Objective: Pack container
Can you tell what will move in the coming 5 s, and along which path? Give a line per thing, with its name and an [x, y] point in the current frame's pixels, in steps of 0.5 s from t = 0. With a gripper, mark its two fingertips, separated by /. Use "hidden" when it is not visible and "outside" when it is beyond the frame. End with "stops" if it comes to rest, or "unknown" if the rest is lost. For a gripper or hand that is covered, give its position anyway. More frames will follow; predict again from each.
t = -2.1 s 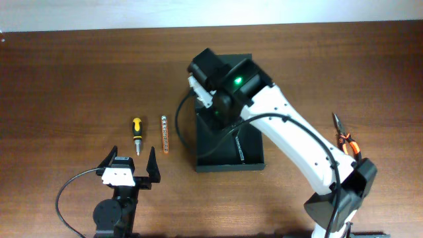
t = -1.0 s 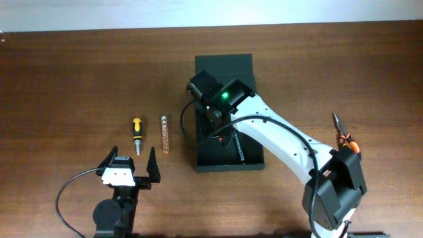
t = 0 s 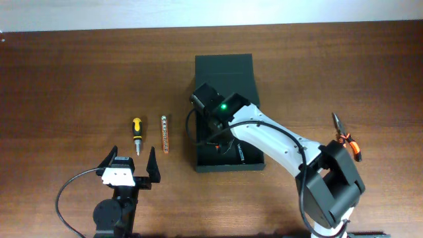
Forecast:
robot's right gripper: [215, 141]/[217, 141] [213, 144]/[215, 144] [210, 143]/[216, 144] [212, 143]/[223, 143] [223, 102]/[236, 103] [280, 54]/[319, 58] [350, 52]/[396, 61] [364, 116]/[408, 129] [354, 112]/[395, 120] [330, 134]/[365, 137] [329, 130]/[363, 132]

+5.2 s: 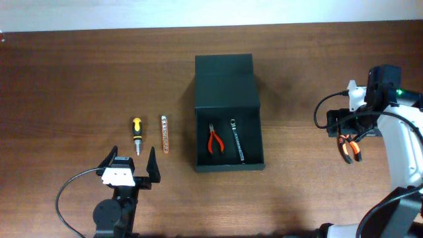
robot's right gripper: [329, 130]/[363, 130] [330, 133]/[364, 131] [333, 136]/[364, 135] [333, 139]/[364, 134] [335, 140]/[365, 135] [331, 143]/[360, 138] [331, 141]/[360, 136] [330, 143]/[358, 138] [328, 144]/[357, 139] [328, 144]/[356, 139] [331, 143]/[353, 139]

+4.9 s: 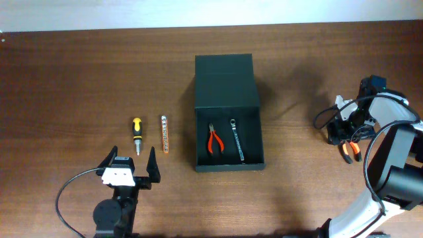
orange and black long-nose pliers: [346, 139] [346, 139] [345, 139] [345, 139] [345, 139] [345, 139] [346, 135] [342, 121] [310, 112] [278, 103] [249, 99]
robot's right gripper: [331, 143]/[353, 139] [333, 142]/[351, 139] [335, 142]/[349, 140] [336, 142]/[349, 140] [338, 140]/[347, 139] [338, 140]/[346, 139] [339, 137]/[347, 136] [345, 112]/[353, 112] [334, 76]/[341, 76] [280, 76]/[286, 73] [239, 100]/[243, 96]

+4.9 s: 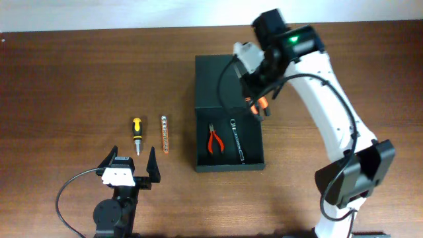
orange and black long-nose pliers: [252, 95] [239, 112] [238, 124] [237, 132] [237, 134] stops
robot's right gripper: [245, 95]/[249, 92] [232, 111]/[237, 108] [232, 123]/[236, 120] [232, 131]/[236, 128] [233, 136]/[237, 133] [231, 136]/[237, 131] [229, 137]/[238, 130] [218, 132]/[239, 114] [257, 68]/[291, 54] [376, 57]/[421, 66] [357, 92]/[394, 102]

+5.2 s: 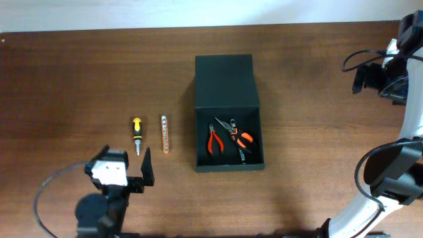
robot's left gripper: [108, 144]/[147, 146] [116, 110]/[152, 113] [106, 119]/[143, 117] [97, 120]/[135, 117] [109, 122]/[143, 118] [119, 121]/[151, 119] [122, 135]/[151, 130] [114, 136]/[143, 131] [119, 131]/[148, 128] [121, 136]/[150, 133] [121, 136]/[150, 134]

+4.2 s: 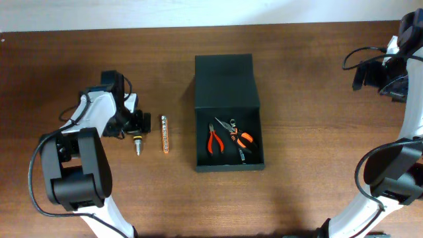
yellow and black stubby screwdriver: [137, 135] [137, 135] [137, 135] [137, 135] [135, 135] [141, 132] [168, 116] [196, 100] [220, 105] [224, 124] [221, 133]
robot's left gripper: [121, 135]/[149, 133] [121, 136]/[150, 134] [122, 136]/[148, 135] [126, 136]/[143, 135] [132, 134]/[143, 133] [133, 134]/[142, 133] [129, 112]/[137, 112] [181, 78]/[190, 81] [231, 98]/[239, 103] [222, 121]/[230, 126] [220, 127]/[229, 131]

